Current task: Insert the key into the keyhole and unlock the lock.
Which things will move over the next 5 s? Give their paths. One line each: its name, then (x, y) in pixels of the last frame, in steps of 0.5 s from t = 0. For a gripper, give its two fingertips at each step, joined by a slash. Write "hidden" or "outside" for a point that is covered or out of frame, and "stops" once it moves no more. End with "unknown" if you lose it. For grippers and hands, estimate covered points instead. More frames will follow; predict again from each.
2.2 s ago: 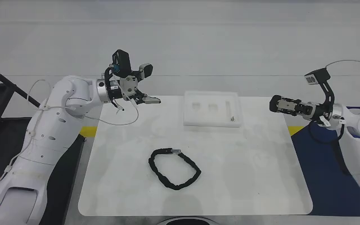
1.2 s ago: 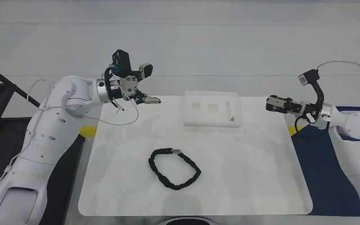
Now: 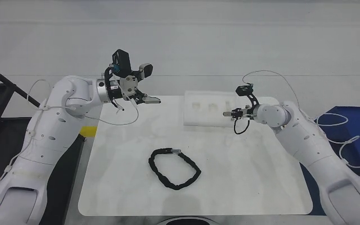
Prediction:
small silver key: (232, 119) (232, 119) hidden hidden hidden hidden (232, 118) (233, 116) (233, 112) (236, 109) (251, 108)
robot's right gripper: (222, 115)/(244, 111) (222, 118)/(242, 114) (224, 119)/(235, 116) (225, 121)/(235, 118) (227, 121)/(235, 118) (230, 120)/(233, 119) (231, 118)/(231, 118) (233, 116)/(233, 116) (232, 109)/(233, 109) (234, 105)/(234, 105) (256, 105)/(256, 105)

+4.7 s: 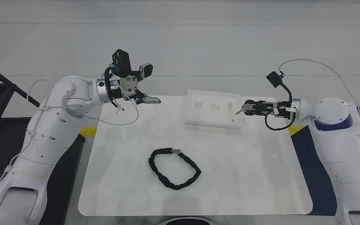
small silver key: (241, 111) (258, 106) (259, 103) stops
robot's left gripper: (152, 67)/(160, 103) (152, 67)/(160, 103) (153, 67)/(160, 103) (165, 84)/(170, 119) (176, 116)/(177, 145) (174, 128)/(172, 156) (174, 128)/(172, 156) (176, 134)/(172, 164) (173, 134)/(167, 165) (175, 135)/(170, 163) (177, 140)/(174, 160)
robot's right gripper: (241, 107)/(242, 108) (261, 102)/(261, 102) (263, 98)/(263, 99) stops

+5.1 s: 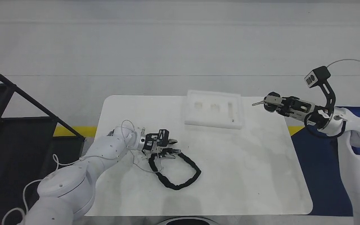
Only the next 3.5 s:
black chain lock: (174, 168) (174, 167) (178, 163) (188, 152) (196, 138) (197, 123) (197, 122) (215, 119)
robot's left gripper: (178, 141)/(175, 159) (178, 148)/(178, 149) (184, 140)/(184, 141) (195, 134)/(195, 135) (202, 120)/(202, 122) (204, 111)/(204, 112) (203, 107)/(203, 109) (221, 101)/(222, 102)
robot's right gripper: (263, 98)/(263, 99) (263, 98)/(263, 99) (263, 98)/(263, 99) (263, 99)/(263, 100) (272, 99)/(272, 100) (269, 99)/(269, 99) stops

